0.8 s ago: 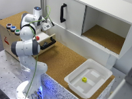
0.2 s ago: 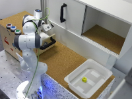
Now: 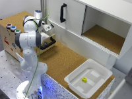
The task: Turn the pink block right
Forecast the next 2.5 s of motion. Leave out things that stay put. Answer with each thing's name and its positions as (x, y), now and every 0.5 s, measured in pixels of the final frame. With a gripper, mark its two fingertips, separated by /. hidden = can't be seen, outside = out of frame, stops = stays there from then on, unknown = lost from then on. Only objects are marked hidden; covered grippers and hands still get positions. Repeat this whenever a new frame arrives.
gripper: (40, 33)/(35, 36) (40, 35)/(36, 37) (40, 35)/(37, 36) (40, 33)/(37, 34) (40, 32)/(37, 33) (41, 34)/(38, 34)

